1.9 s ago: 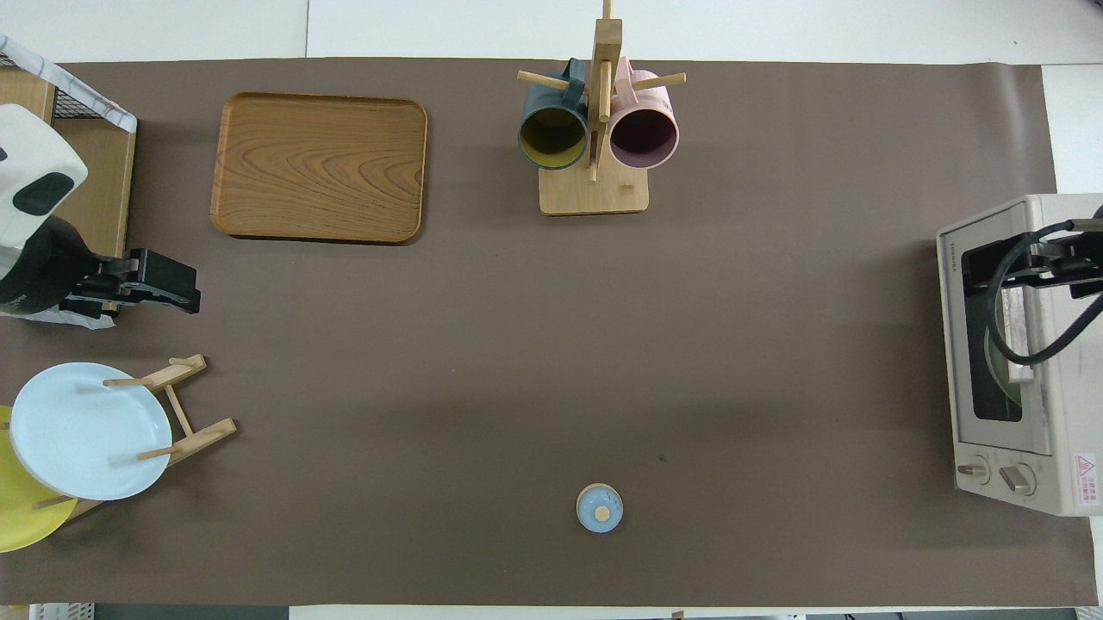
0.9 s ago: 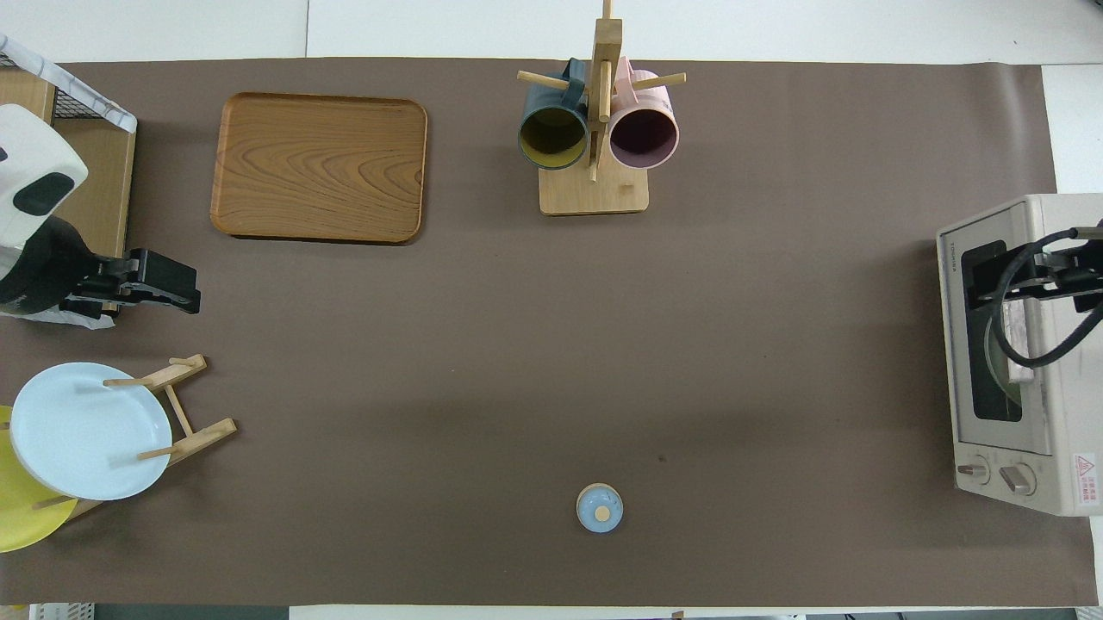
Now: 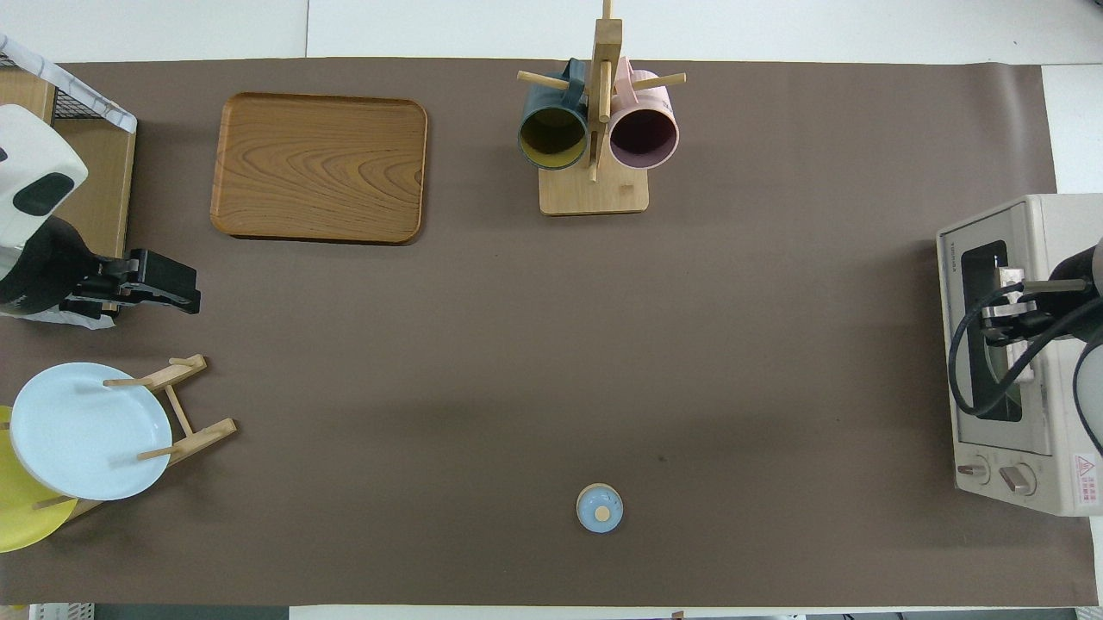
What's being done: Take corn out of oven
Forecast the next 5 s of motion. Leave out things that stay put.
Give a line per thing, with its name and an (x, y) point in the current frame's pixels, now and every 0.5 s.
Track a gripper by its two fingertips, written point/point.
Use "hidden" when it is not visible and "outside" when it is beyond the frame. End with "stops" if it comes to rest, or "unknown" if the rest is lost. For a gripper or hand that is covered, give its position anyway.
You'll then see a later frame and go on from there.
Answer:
toaster oven door: (994, 327) (994, 327) (994, 327) (994, 327) (989, 327) (981, 328) (952, 330) (912, 333) (901, 335) stops
robot's right gripper: (996, 333)/(994, 333) (1006, 331)/(1005, 331) (1030, 347)/(1029, 347) (1030, 351)/(1029, 351) (1003, 345)/(1002, 345) (996, 344)/(995, 344) (923, 337)/(922, 337) (850, 323)/(850, 323) (832, 325)/(831, 326) (817, 322)/(816, 322) (821, 303)/(791, 308)

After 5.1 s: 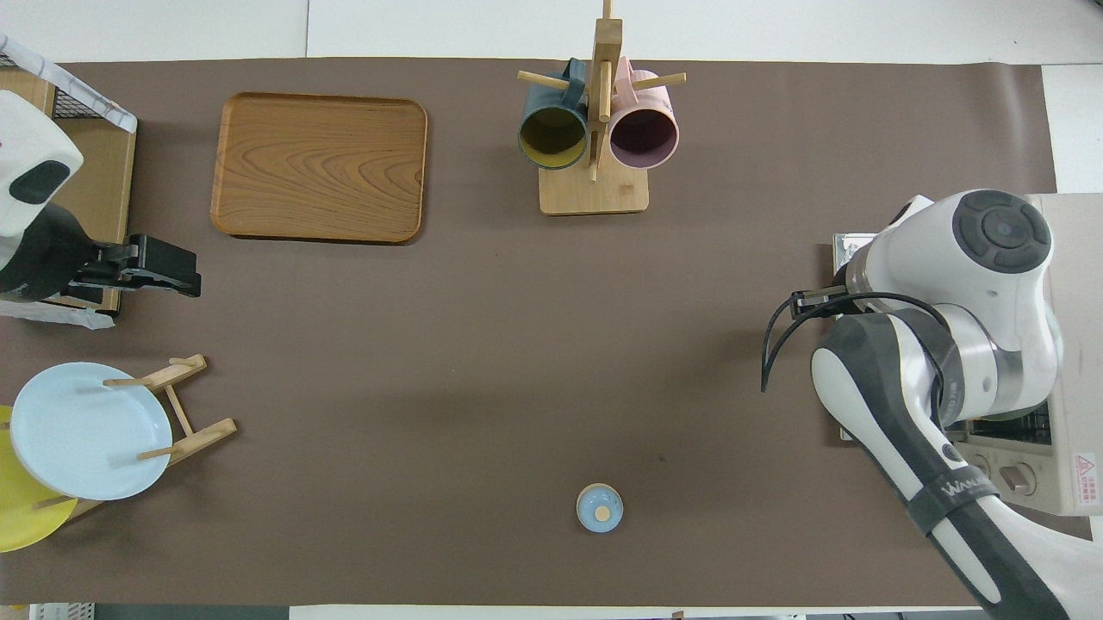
pale green plate: (1012, 350) hidden hidden hidden hidden hidden hidden hidden (646, 351) (625, 357) (620, 358)
yellow corn cob: hidden hidden hidden hidden hidden hidden hidden hidden (667, 358) (639, 364) (630, 364)
robot's right gripper: (843, 307)/(804, 312) (895, 330)/(861, 326) (916, 338)/(879, 333) (926, 347)/(883, 341) (935, 343)/(892, 341) (925, 345)/(899, 343) (909, 342)/(906, 342) (786, 330)/(783, 330) (617, 344)/(615, 344) (566, 361)/(564, 361) (578, 346)/(550, 344)

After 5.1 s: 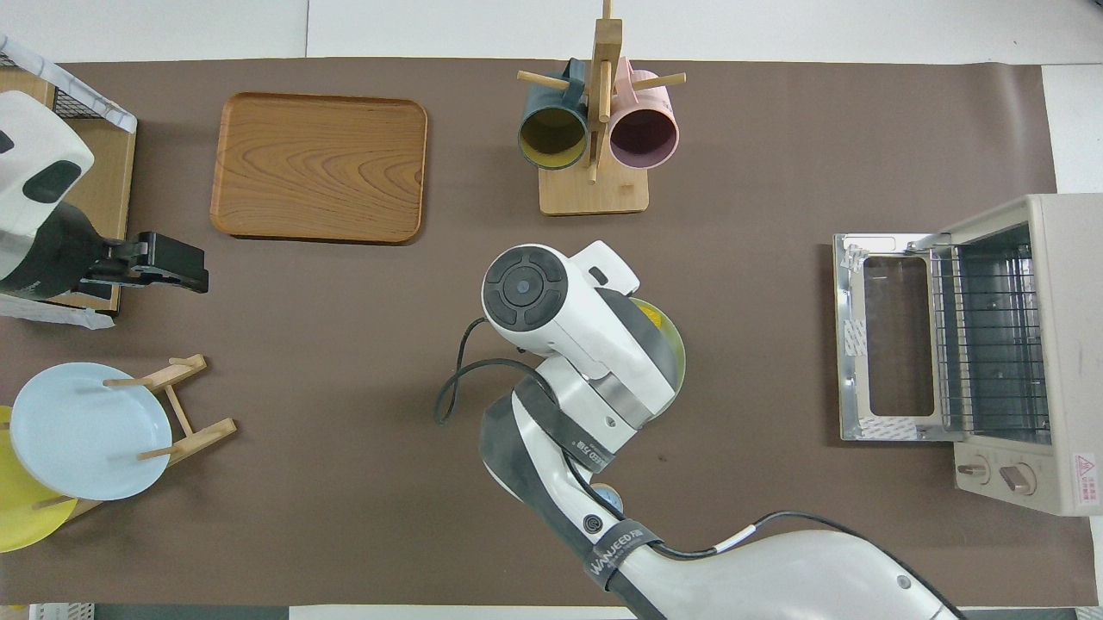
toaster oven door: (894, 338) (894, 338) (894, 338) (895, 337) (900, 336) hidden (994, 327) stops
yellow corn cob: (629, 363) (621, 365) (614, 363) (614, 363) (614, 363) (614, 363) (614, 363) (614, 363) (614, 360) (595, 339) (477, 259)
robot's left gripper: (194, 276)/(101, 284) (243, 281)/(153, 284) (301, 291)/(215, 289) (421, 316)/(341, 310) (574, 344)/(502, 337) (639, 355)/(574, 347) (646, 341)/(583, 336) (645, 352)/(583, 348) (640, 360)/(593, 358) (630, 335)/(593, 336) (495, 249)/(456, 255)
robot's right gripper: (600, 337)/(572, 336) (701, 320)/(700, 320) (792, 326)/(791, 326) (810, 336)/(810, 336) (833, 332)/(833, 332) (961, 322)/(960, 322) (1012, 321)/(1012, 321) (1059, 331)/(1047, 333) (1092, 300)/(1004, 310) (1084, 308)/(986, 315) (1059, 304)/(960, 315)

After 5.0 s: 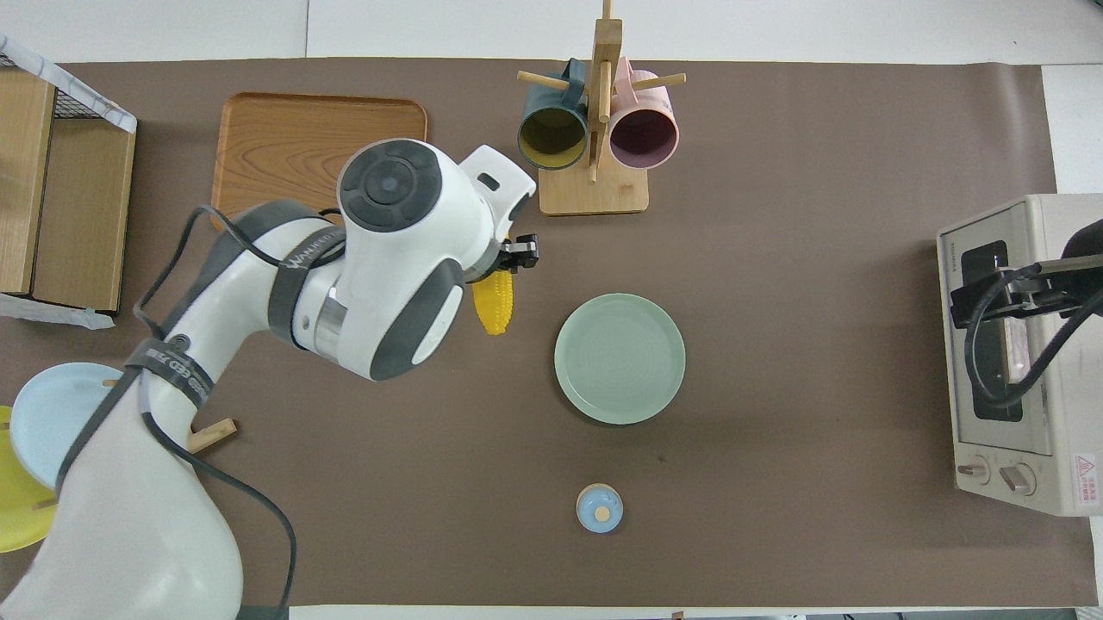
yellow corn cob: (491, 267) (341, 177) (311, 135) (313, 132) (315, 139) stops
robot's left gripper: (512, 258)/(472, 264) (357, 177)/(320, 183) (319, 124)/(285, 131) (330, 130)/(297, 135) (340, 130)/(281, 136) (298, 124)/(231, 132) (235, 201)/(152, 210) (209, 295)/(120, 304) (208, 294)/(114, 299) (205, 293)/(111, 299) (200, 294)/(105, 300)
robot's right gripper: (1061, 305)/(962, 315) (1059, 294)/(960, 305) (1062, 293)/(965, 302) (1083, 293)/(984, 299) (1080, 287)/(981, 293) stops

